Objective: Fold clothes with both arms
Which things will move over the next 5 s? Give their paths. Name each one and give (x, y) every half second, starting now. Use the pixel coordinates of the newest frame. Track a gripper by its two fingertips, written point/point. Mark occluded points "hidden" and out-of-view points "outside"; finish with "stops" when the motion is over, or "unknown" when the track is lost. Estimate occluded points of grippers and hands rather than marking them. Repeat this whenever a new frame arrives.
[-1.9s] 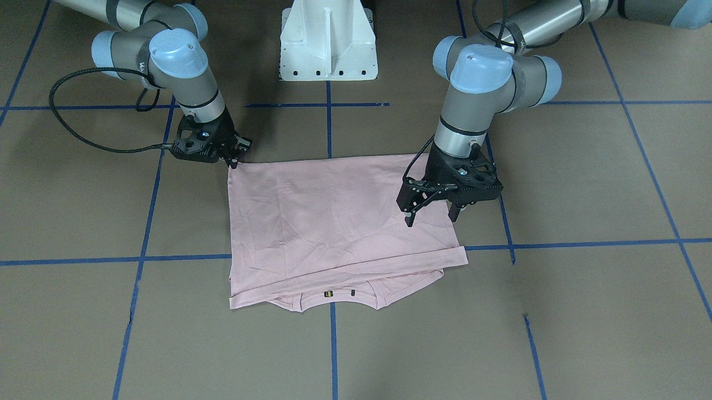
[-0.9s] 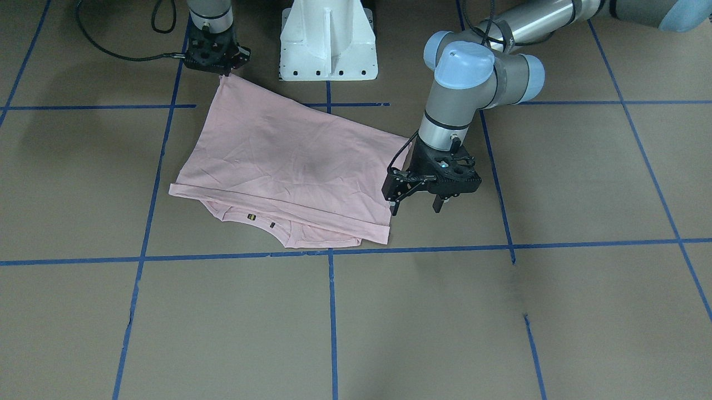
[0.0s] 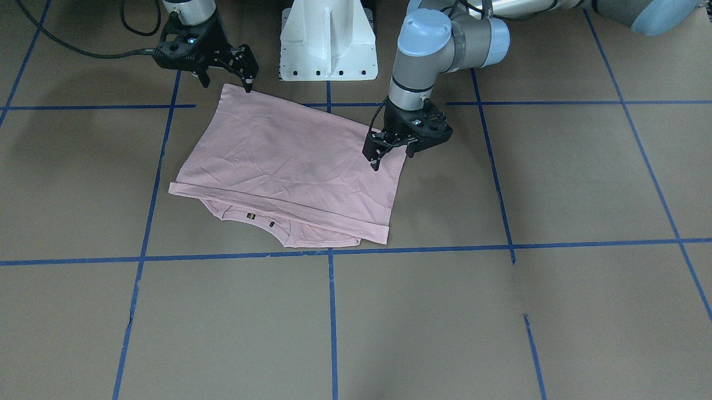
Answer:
pink T-shirt: (293, 172) (293, 172) (293, 172) (293, 172) (294, 173) (299, 177) (305, 182) (314, 200) (323, 219) (332, 237) (332, 237)
robot's left gripper: (409, 152)/(378, 165) (416, 135)/(388, 150) (413, 133)/(388, 147) (413, 137)/(391, 149) (404, 145)/(400, 146) (408, 155)/(408, 155) (419, 207)/(419, 207) (423, 270)/(422, 270) (400, 311)/(399, 311) (403, 318)/(397, 319) (418, 285)/(381, 290)
robot's right gripper: (248, 95)/(208, 91) (245, 103)/(204, 101) (248, 102)/(206, 101) (249, 101)/(207, 101) (249, 102)/(207, 101) (248, 102)/(207, 101) (248, 104)/(207, 102) (248, 108)/(207, 105) (248, 110)/(207, 108) (247, 114)/(206, 111) (250, 118)/(208, 115)

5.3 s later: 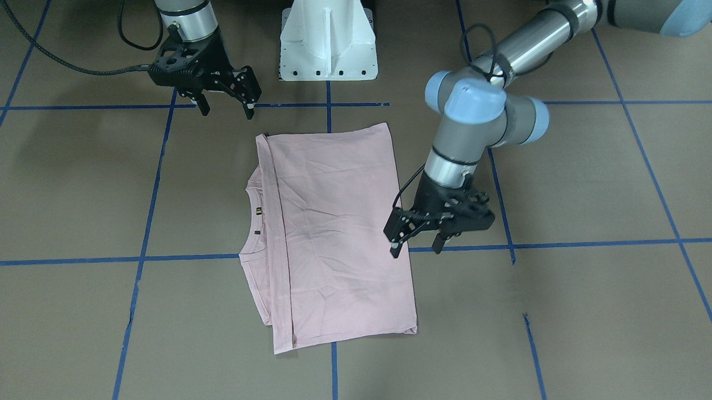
robot's left gripper: (432, 257)/(393, 261) (444, 176)/(411, 183) (413, 134)/(383, 145) (403, 127)/(375, 140) (398, 125)/(370, 138) (394, 128)/(372, 138) (387, 131)/(377, 135) (382, 132)/(381, 133) stops
robot's right gripper: (251, 118)/(210, 115) (254, 117)/(212, 115) (254, 118)/(213, 116) (255, 118)/(213, 116) (255, 118)/(213, 115) (255, 118)/(213, 116) (254, 118)/(213, 116) (254, 119)/(212, 117) (272, 134)/(234, 126) (295, 150)/(261, 137) (304, 164)/(274, 149)

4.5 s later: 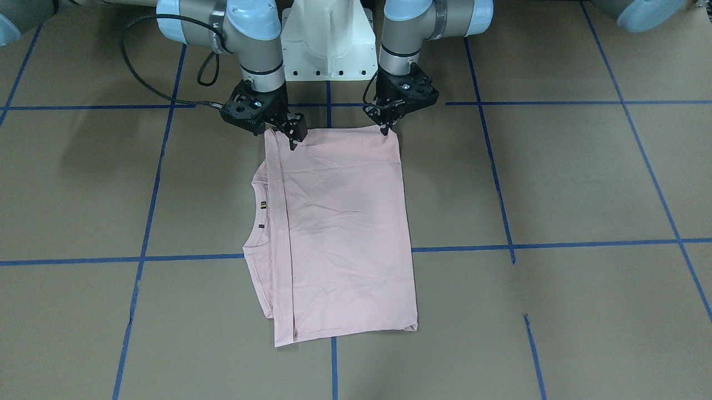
pink T-shirt: (335, 232) (335, 232) (335, 232) (335, 232) (335, 232) (335, 232) (334, 231) (333, 230) (335, 203) (338, 174) (339, 170)
robot's left gripper: (386, 134)/(384, 135) (387, 135)/(385, 136) (388, 136)/(386, 136) (388, 136)/(387, 137) (388, 137)/(387, 137) (388, 137)/(387, 137) (388, 137)/(387, 137) (387, 135)/(386, 136) (386, 113)/(385, 113) (384, 66)/(383, 66) (383, 67)/(382, 67)
robot's right gripper: (294, 149)/(260, 136) (304, 163)/(274, 148) (300, 164)/(270, 149) (300, 155)/(270, 140) (301, 152)/(271, 136) (298, 151)/(276, 140) (293, 150)/(284, 146) (293, 145)/(292, 144) (289, 131)/(288, 130) (294, 91)/(293, 91) (295, 96)/(294, 96)

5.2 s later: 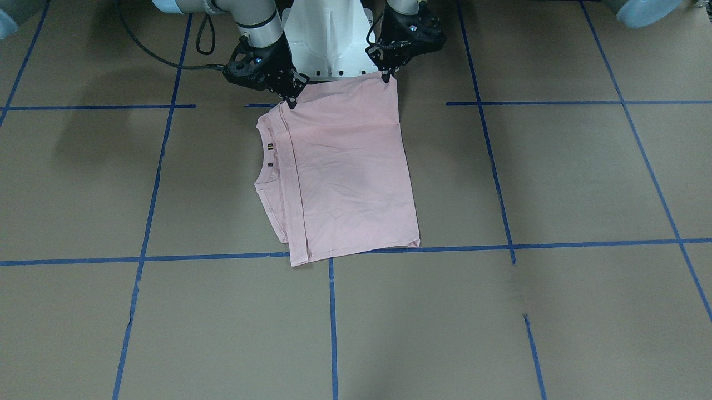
pink T-shirt: (339, 169) (339, 183) (340, 204) (340, 218) (340, 231) (340, 239) stops
robot's left gripper: (386, 80)/(385, 80) (387, 114)/(386, 114) (392, 152)/(391, 152) (418, 225)/(416, 226) (441, 239)/(414, 251) (449, 236)/(415, 249) (533, 236)/(492, 241) (667, 233)/(611, 233) outside outside outside
robot's right gripper: (294, 107)/(293, 107) (295, 141)/(294, 141) (305, 188)/(304, 188) (316, 260)/(313, 259) (314, 300)/(287, 289) (291, 320)/(245, 311) (165, 328)/(107, 333) outside outside outside outside

